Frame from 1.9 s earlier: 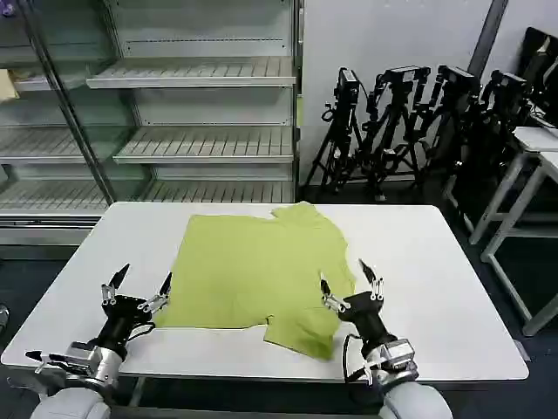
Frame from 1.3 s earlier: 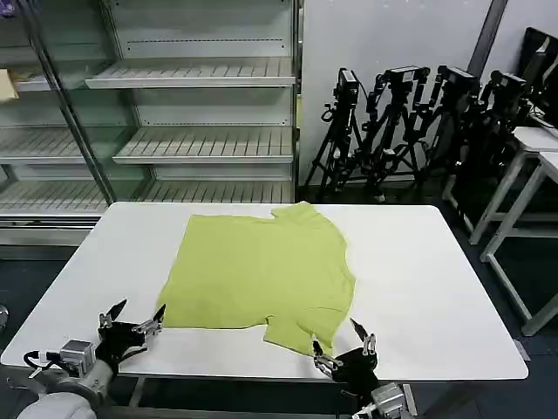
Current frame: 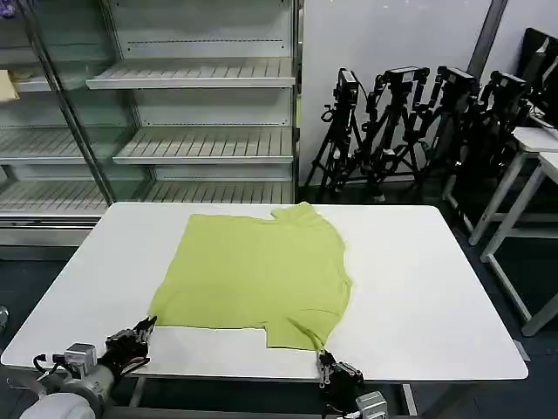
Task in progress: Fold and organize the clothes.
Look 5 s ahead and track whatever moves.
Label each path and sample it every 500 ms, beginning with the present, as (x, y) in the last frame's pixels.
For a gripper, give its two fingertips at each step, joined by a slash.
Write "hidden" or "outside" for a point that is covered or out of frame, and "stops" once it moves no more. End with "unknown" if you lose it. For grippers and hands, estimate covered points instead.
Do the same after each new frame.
lime green T-shirt: (259, 274) (260, 265) (261, 257) (261, 252) (261, 251) (261, 251) (261, 251) (261, 251) (262, 257) (266, 275) (268, 295)
robot's left gripper: (155, 320)/(155, 320) (155, 294)/(156, 294) (164, 268)/(164, 268) (170, 257)/(170, 257) (158, 253)/(185, 254) (154, 257)/(181, 258) (168, 273)/(168, 273) (172, 279)/(172, 279) (171, 287)/(172, 287) (174, 315)/(175, 315) (148, 333)/(180, 338)
robot's right gripper: (317, 341)/(317, 341) (322, 300)/(322, 300) (323, 264)/(323, 264) (322, 252)/(322, 252) (306, 256)/(333, 247) (313, 264)/(340, 256) (334, 275)/(334, 275) (333, 281)/(333, 281) (339, 289)/(339, 289) (352, 314)/(352, 314) (341, 336)/(373, 326)

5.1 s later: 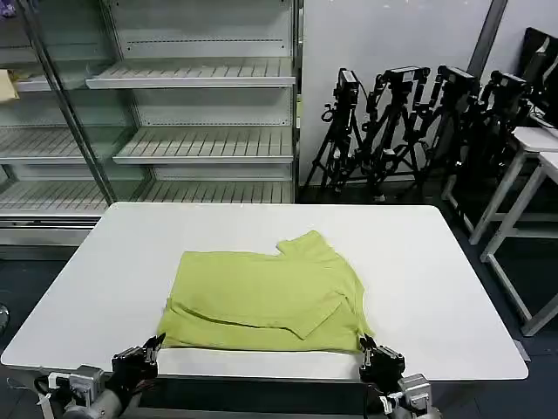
robot's left gripper: (146, 335)/(179, 340) (140, 308)/(174, 315) (156, 271)/(185, 278) (165, 251)/(192, 256) (167, 249)/(192, 252) (181, 251)/(182, 251) (185, 255)/(186, 255) (188, 254)/(188, 254) (188, 250)/(188, 250) (187, 258)/(187, 258) (176, 267)/(177, 267)
robot's right gripper: (342, 337)/(375, 327) (335, 306)/(368, 297) (318, 250)/(347, 244) (311, 227)/(337, 222) (307, 230)/(332, 226) (317, 230)/(317, 230) (314, 231)/(314, 231) (315, 231)/(315, 231) (321, 227)/(321, 227) (331, 236)/(331, 236) (335, 250)/(335, 250)

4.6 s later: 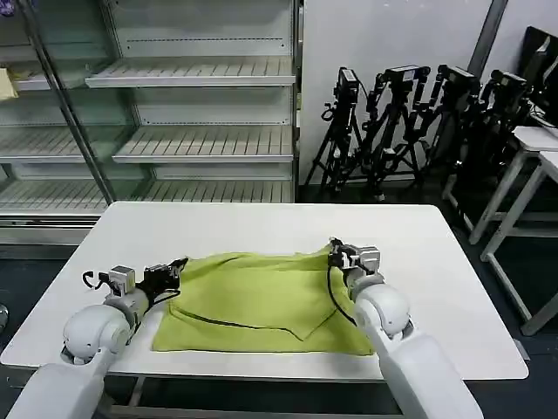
lime green T-shirt: (266, 304) (265, 309) (264, 314) (264, 316) (264, 316) (264, 316) (264, 316) (264, 316) (236, 314) (196, 308) (203, 308)
robot's left gripper: (184, 260)/(185, 260) (175, 268)/(176, 268) (177, 280)/(177, 280) (178, 286)/(178, 286) (164, 287)/(192, 295) (164, 285)/(193, 290) (180, 301)/(180, 301) (185, 309)/(186, 309) (161, 299)/(162, 299) (95, 270)/(96, 270) (167, 275)/(167, 275)
robot's right gripper: (332, 238)/(332, 238) (335, 254)/(335, 254) (338, 268)/(338, 268) (340, 271)/(340, 271) (321, 286)/(351, 279) (328, 285)/(358, 279) (336, 286)/(367, 280) (336, 286)/(368, 280) (337, 286)/(368, 279) (332, 284)/(363, 278) (336, 286)/(367, 280)

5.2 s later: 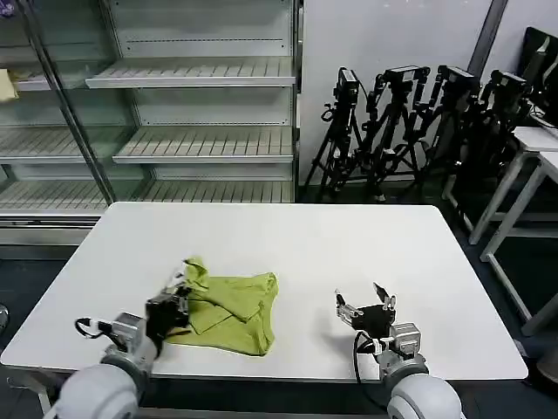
lime green T-shirt: (217, 310) (221, 312) (222, 312) (223, 311) (224, 312) (224, 312) (224, 312) (225, 312) (220, 311) (150, 302) (108, 294)
robot's left gripper: (195, 285)/(195, 286) (235, 298)/(235, 298) (243, 285)/(243, 286) (234, 281)/(264, 287) (212, 260)/(244, 266) (166, 281)/(197, 283) (173, 297)/(198, 296) (195, 301)/(196, 301) (197, 301)/(197, 301) (133, 284)/(133, 284) (62, 252)/(62, 252)

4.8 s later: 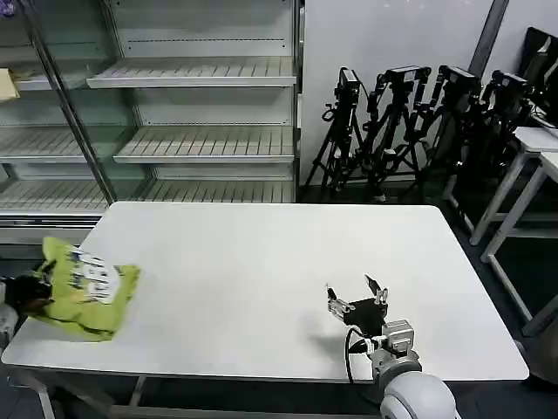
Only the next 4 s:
lime green T-shirt: (84, 292) (146, 296) (207, 300) (247, 299) (261, 304) stops
robot's left gripper: (53, 262)/(53, 262) (155, 277)/(155, 277) (245, 289)/(246, 289) (262, 270)/(294, 278) (276, 248)/(308, 250) (214, 234)/(246, 238) (168, 239)/(201, 244) (157, 240)/(189, 246) (157, 240)/(190, 248)
robot's right gripper: (327, 280)/(359, 272) (332, 284)/(364, 276) (342, 277)/(375, 269) (367, 251)/(402, 245) (367, 235)/(400, 230) (352, 231)/(385, 225) (350, 232)/(382, 226) (351, 229)/(383, 223) (349, 228)/(381, 221)

